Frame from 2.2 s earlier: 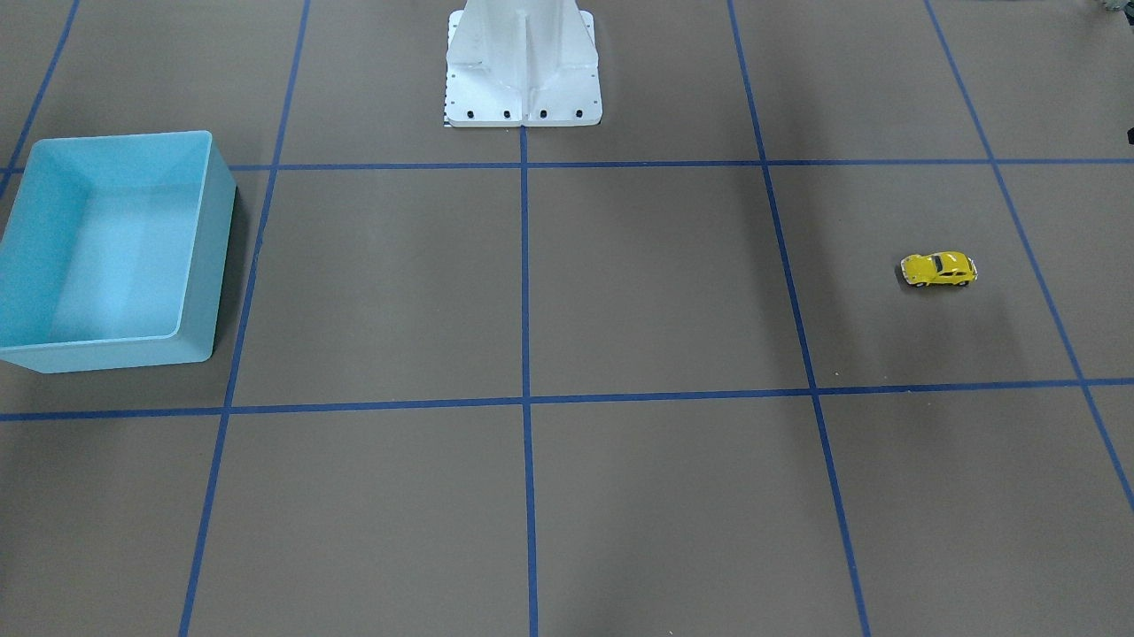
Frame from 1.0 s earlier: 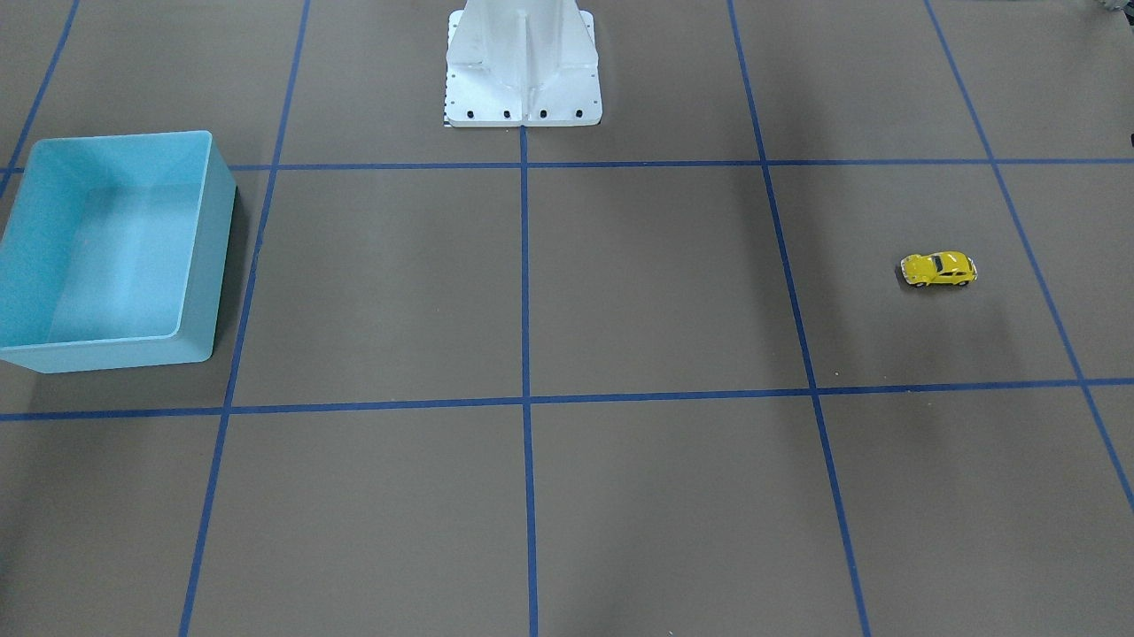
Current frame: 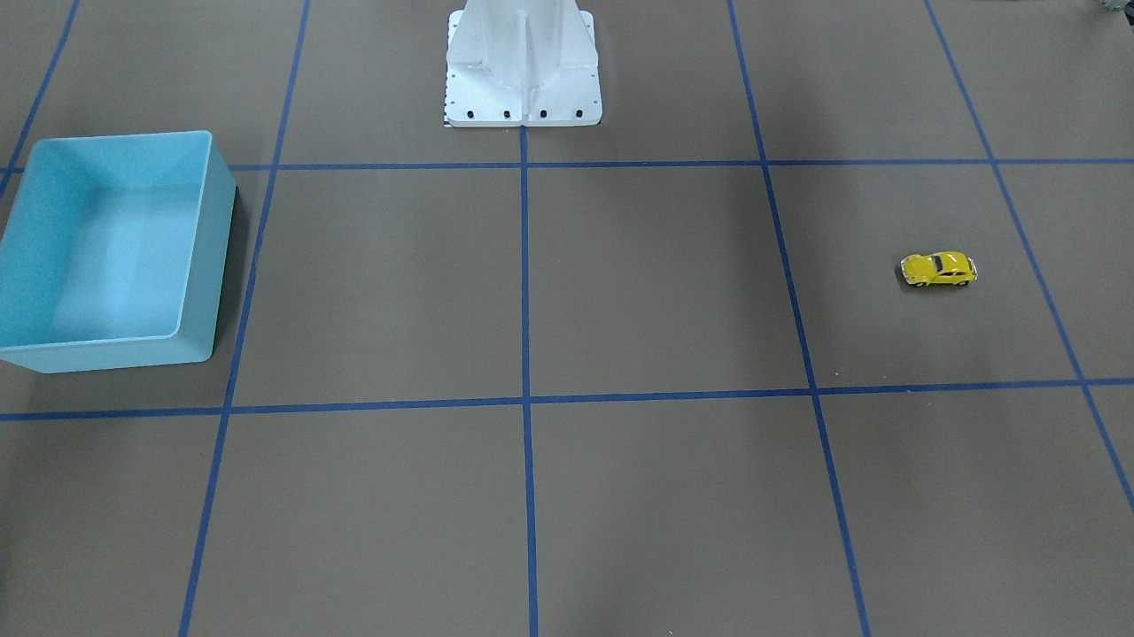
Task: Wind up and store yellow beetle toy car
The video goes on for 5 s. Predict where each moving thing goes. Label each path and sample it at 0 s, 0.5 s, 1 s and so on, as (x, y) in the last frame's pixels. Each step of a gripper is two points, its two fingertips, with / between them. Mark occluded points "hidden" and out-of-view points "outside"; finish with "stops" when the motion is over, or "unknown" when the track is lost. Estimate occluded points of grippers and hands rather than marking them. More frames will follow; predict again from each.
robot's left gripper: outside outside outside/(1104, 163) (1109, 223)/(1055, 170) (1059, 232)/(1016, 176) (988, 245)/(961, 187) (929, 246)/(914, 189) (936, 258)/(922, 202) (950, 273)/(934, 221) (944, 290)/(928, 238) (943, 299)/(926, 247)

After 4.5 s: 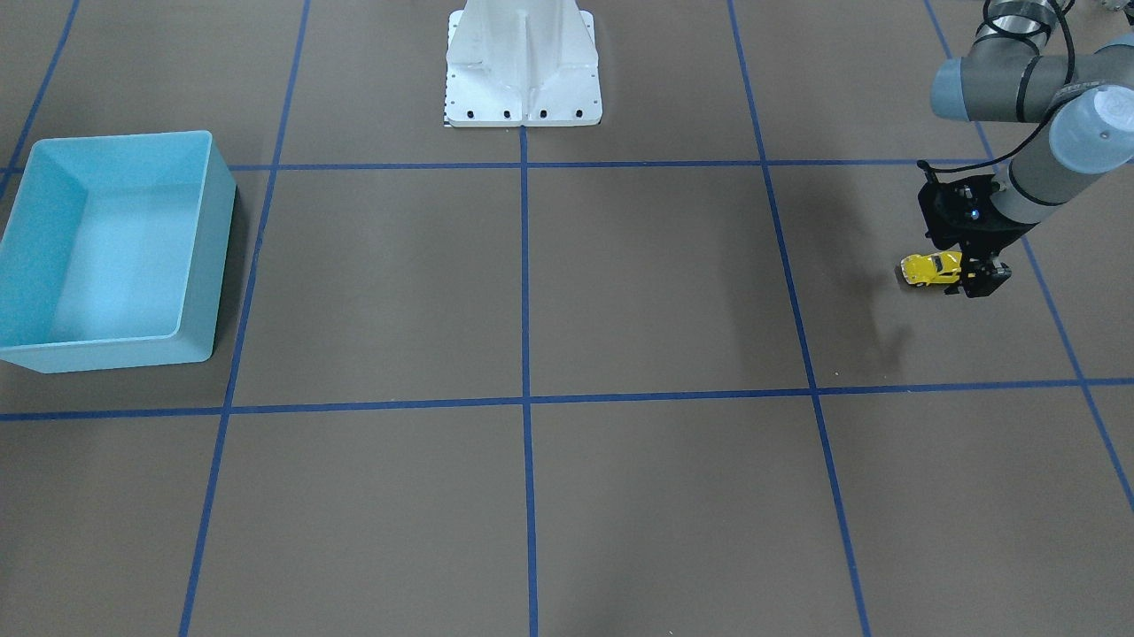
robot's left gripper: (945, 290)/(928, 237) (943, 299)/(926, 246) (935, 299)/(920, 246) (928, 297)/(915, 245) (929, 296)/(916, 244) (928, 294)/(917, 248) (924, 285)/(917, 257) (913, 273)/(907, 245) (906, 274)/(902, 247) stops

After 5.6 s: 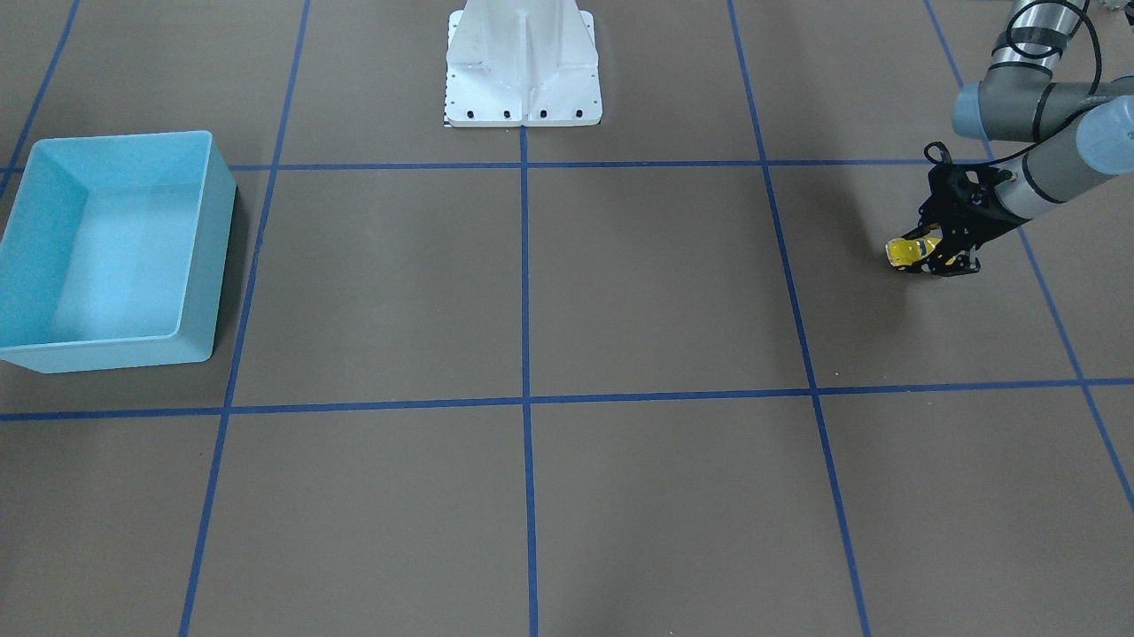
yellow beetle toy car: (921, 255) (924, 253) (928, 251) (938, 252) (948, 253) (959, 254) (969, 255) (979, 255) (989, 255) (974, 252) (896, 243)
robot's left gripper: (905, 270)/(900, 244) (909, 269)/(905, 242) (910, 267)/(906, 240) (920, 268)/(915, 241) (933, 268)/(930, 241) (944, 269)/(941, 243) (957, 270)/(953, 244) (965, 271)/(962, 244) (975, 271)/(972, 244) (981, 270)/(978, 243) (1005, 275)/(996, 231)

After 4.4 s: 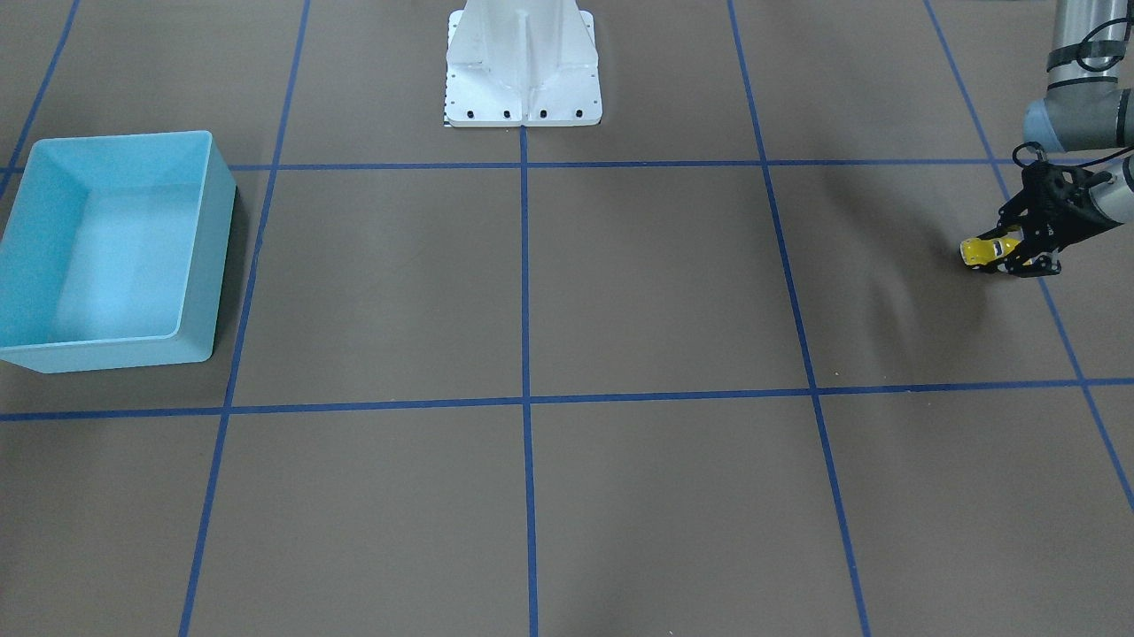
yellow beetle toy car: (996, 255) (918, 245) (840, 236) (711, 223) (541, 207) (469, 201) (451, 199) (441, 198) stops
robot's left gripper: (980, 270)/(976, 244) (996, 272)/(990, 237) (1017, 277)/(1005, 227) (1027, 279)/(1011, 228) (1033, 281)/(1009, 230) (1051, 284)/(1016, 235) (1075, 281)/(1032, 236) (1120, 247)/(1066, 208) outside/(1108, 187) outside outside
robot's right gripper: outside outside outside outside outside outside outside outside (19, 260)/outside (150, 247)/(74, 291) (277, 197)/(222, 252)

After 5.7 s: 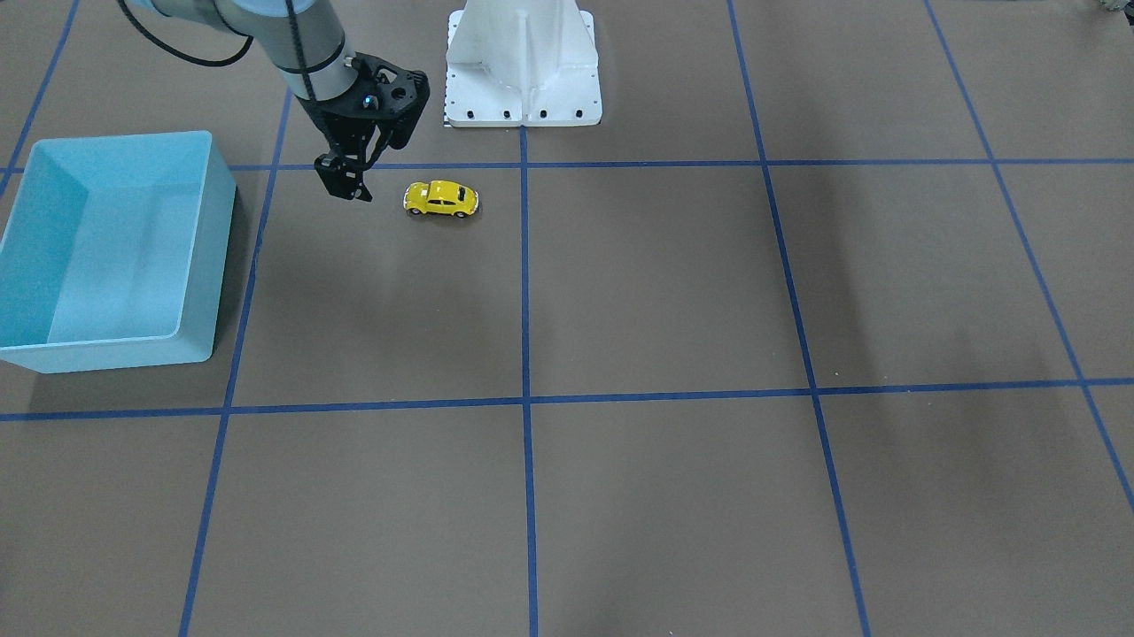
yellow beetle toy car: (441, 198) (441, 198) (441, 198) (442, 197) (443, 195) (407, 202) (311, 223) (236, 228) (160, 233) (109, 239) (118, 246)
robot's right gripper: (390, 144)/(366, 197) (429, 151)/(413, 198) (440, 161)/(426, 207) (438, 169)/(426, 214) (437, 184)/(430, 208) (409, 188)/(400, 213) (293, 214)/(284, 242) (135, 210)/(127, 239) (97, 218)/(91, 247) (94, 232)/(88, 260) (107, 244)/(103, 271)

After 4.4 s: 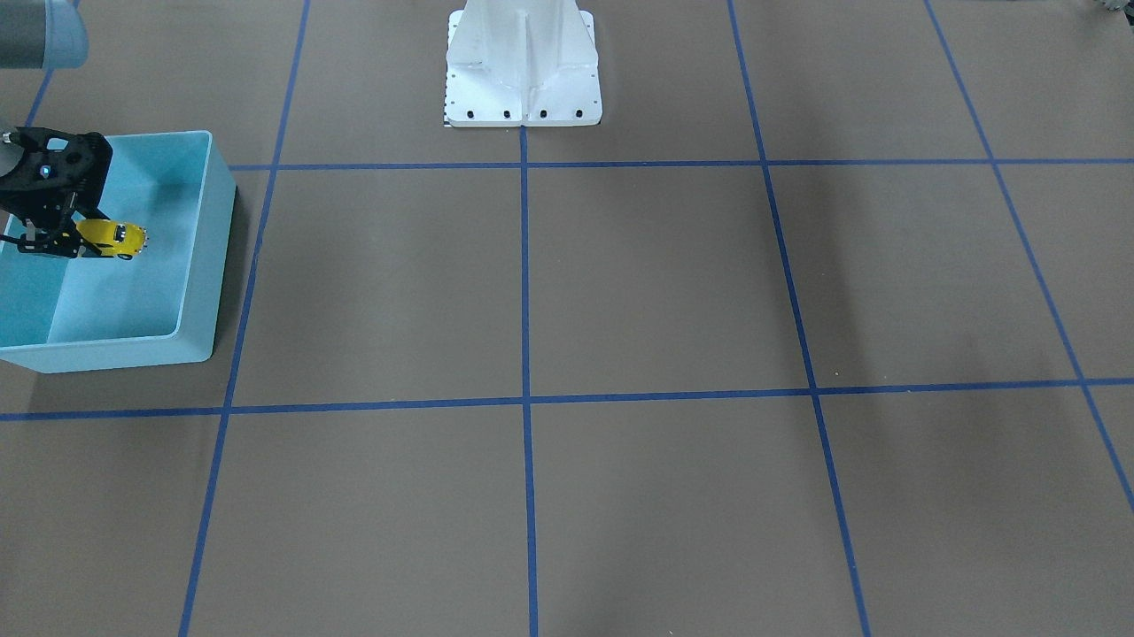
yellow beetle toy car: (106, 237) (115, 244) (124, 252) (120, 266) (115, 275) stops
robot's right gripper: (93, 229)/(87, 257) (103, 243)/(98, 270) (113, 244)/(108, 271) (112, 227)/(103, 278) (64, 222)/(36, 281) outside outside outside outside outside outside

